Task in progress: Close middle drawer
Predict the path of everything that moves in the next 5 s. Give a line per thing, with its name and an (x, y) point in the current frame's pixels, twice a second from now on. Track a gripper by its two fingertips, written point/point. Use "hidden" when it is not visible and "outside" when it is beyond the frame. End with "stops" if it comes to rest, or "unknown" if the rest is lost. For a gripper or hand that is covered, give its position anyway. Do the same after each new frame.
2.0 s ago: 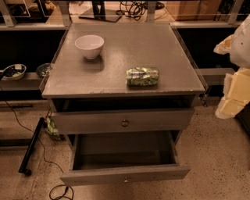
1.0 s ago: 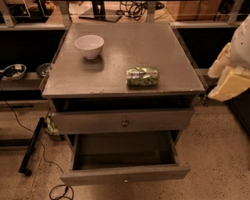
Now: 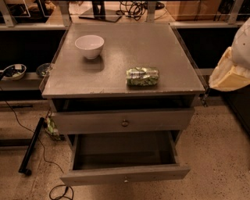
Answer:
robot gripper with yellow fingers: (210, 81)/(211, 86) (212, 99)/(212, 103) (206, 118)/(206, 122) (200, 131)/(200, 135) (197, 137)/(197, 141) (195, 147)/(195, 151) (193, 166)/(193, 170) (192, 173)/(192, 176) (191, 180)/(191, 184) (185, 191)/(185, 194) (176, 198)/(176, 198)

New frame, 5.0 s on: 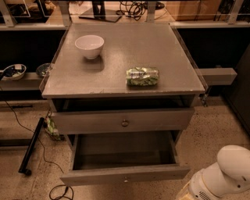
gray wooden drawer with round knob: (125, 159) (125, 159) (125, 159) (125, 159) (125, 159) (125, 159) (125, 159) (125, 158) (124, 157) (124, 155) (124, 153)
robot gripper with yellow fingers: (176, 198)/(176, 198) (174, 198)/(173, 198) (167, 198)/(166, 198) (165, 198)/(165, 198) (164, 195)/(163, 196) (162, 189)/(161, 191) (156, 180)/(155, 182) (155, 179)/(154, 181) (153, 177)/(152, 179) (151, 174)/(150, 176) (148, 170)/(148, 173)

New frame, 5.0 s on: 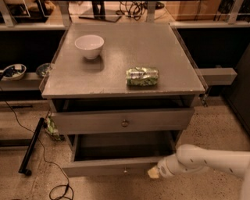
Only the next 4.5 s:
gray wooden drawer with round knob: (124, 153) (124, 151) (124, 149) (124, 146) (124, 146) (124, 145) (124, 144) (124, 142) stops
robot gripper with yellow fingers: (148, 170)/(148, 173) (147, 167)/(147, 169) (146, 162)/(145, 164) (145, 157)/(144, 160) (145, 155)/(144, 158) (144, 153)/(144, 155) (144, 150)/(143, 152) (142, 148)/(142, 150) (141, 147)/(140, 149) (144, 150)/(143, 152)

